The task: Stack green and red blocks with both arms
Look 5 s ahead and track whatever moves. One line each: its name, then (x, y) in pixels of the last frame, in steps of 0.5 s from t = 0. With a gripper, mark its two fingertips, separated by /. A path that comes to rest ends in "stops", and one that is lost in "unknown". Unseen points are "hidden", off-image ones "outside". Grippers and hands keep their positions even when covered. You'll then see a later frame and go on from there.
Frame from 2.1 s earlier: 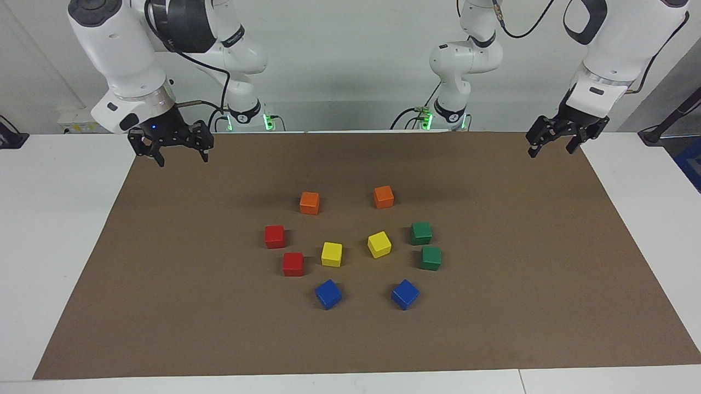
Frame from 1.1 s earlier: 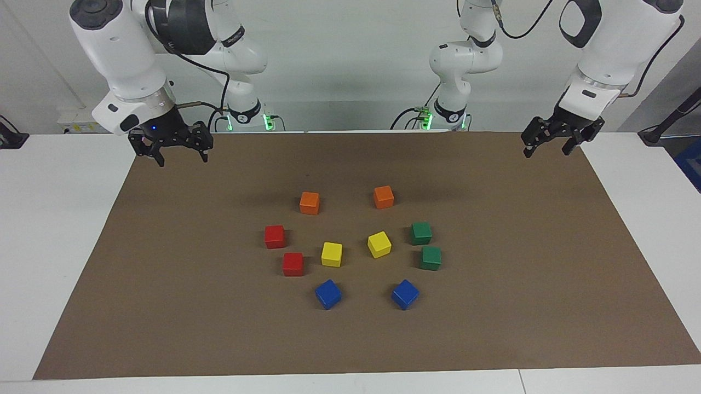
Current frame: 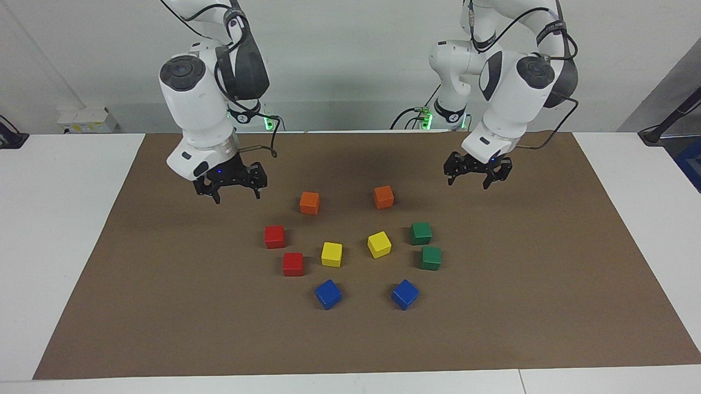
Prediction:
red block: (275, 236) (275, 236) (275, 236) (275, 236) (275, 236) (275, 236) (275, 236) (273, 237) (270, 238) (226, 245) (192, 250)
green block: (421, 233) (421, 233) (421, 233) (421, 233) (421, 233) (424, 234) (449, 229) (496, 220) (540, 213) (547, 213) (540, 213)
robot's left gripper: (454, 183)/(486, 186) (429, 209)/(459, 211) (415, 221)/(444, 222) (407, 227)/(436, 229) (403, 233)/(431, 235) (411, 236)/(428, 238) (440, 231)/(458, 231) (507, 217)/(525, 215) (537, 213)/(554, 213) (534, 215)/(550, 214) (530, 215)/(546, 214)
robot's right gripper: (219, 201)/(256, 196) (245, 216)/(279, 212) (255, 223)/(288, 220) (258, 228)/(290, 225) (258, 229)/(290, 226) (257, 228)/(288, 225) (254, 230)/(285, 228) (256, 233)/(286, 231) (254, 238)/(272, 237) (185, 243)/(205, 242) (182, 245)/(201, 244)

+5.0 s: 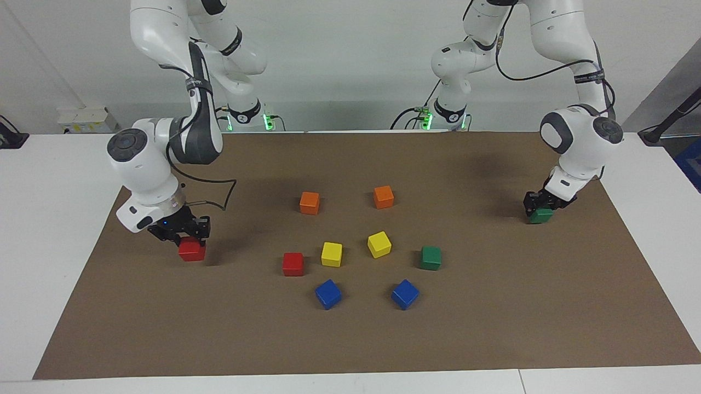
green block: (430, 258) (430, 258) (430, 258) (430, 258) (430, 258) (430, 258) (430, 258) (430, 258) (430, 258) (433, 259) (463, 251)
robot's left gripper: (530, 215)/(546, 214) (528, 215)/(544, 215) (527, 216)/(544, 215) (535, 213)/(564, 214) (512, 221)/(545, 224) (439, 235)/(472, 243) (425, 250)/(456, 259) (421, 253)/(451, 261) (418, 254)/(448, 262) (421, 258)/(438, 262) (452, 256)/(470, 259)
robot's right gripper: (181, 245)/(201, 244) (180, 247)/(200, 246) (180, 247)/(199, 247) (180, 246)/(198, 246) (175, 245)/(202, 244) (167, 235)/(201, 233) (199, 225)/(238, 224) (255, 254)/(292, 252) (262, 266)/(298, 264) (272, 269)/(306, 270) (275, 264)/(307, 264)

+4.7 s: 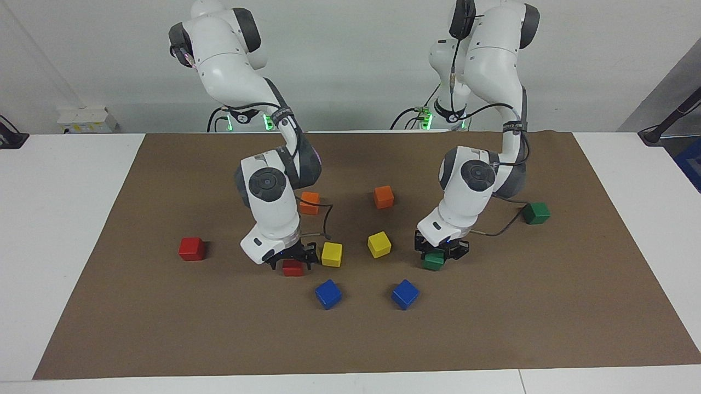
red block: (294, 264) (294, 264) (289, 261) (273, 252) (194, 232) (183, 235) stops
green block: (434, 259) (486, 244) (534, 227) (559, 212) (553, 210) (549, 208) stops
robot's left gripper: (424, 258)/(442, 262) (488, 243)/(507, 244) (537, 219)/(555, 219) (546, 213)/(563, 213) (544, 210)/(561, 210) (539, 209)/(555, 209) (538, 208)/(554, 208) (534, 206)/(561, 206) (545, 204)/(575, 204) (563, 198)/(595, 197) (560, 182)/(592, 179)
robot's right gripper: (275, 268)/(307, 268) (276, 263)/(308, 263) (279, 264)/(298, 264) (234, 242)/(256, 242) (180, 228)/(201, 228) (168, 234)/(188, 233) (174, 236)/(194, 235) stops

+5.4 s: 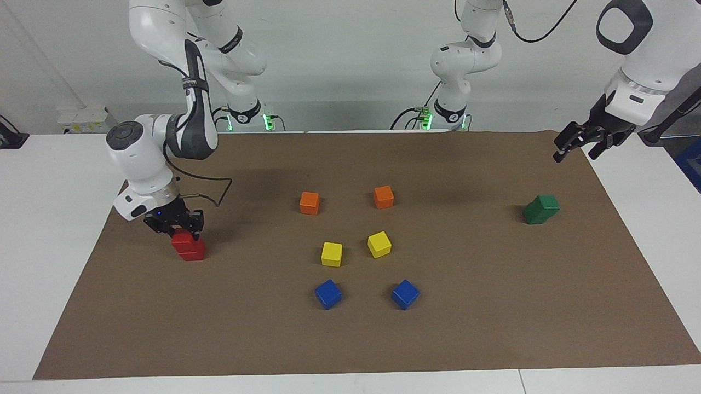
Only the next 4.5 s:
robot's left gripper: (560, 159)/(592, 156) (553, 152)/(587, 149) stops
robot's right gripper: (176, 239)/(195, 238) (176, 239)/(195, 239) (175, 241)/(195, 240) (175, 241)/(195, 240) (167, 239)/(200, 238) (160, 228)/(194, 227) (159, 179)/(197, 177) (148, 154)/(188, 152) (144, 158)/(185, 156) (140, 161)/(182, 159)

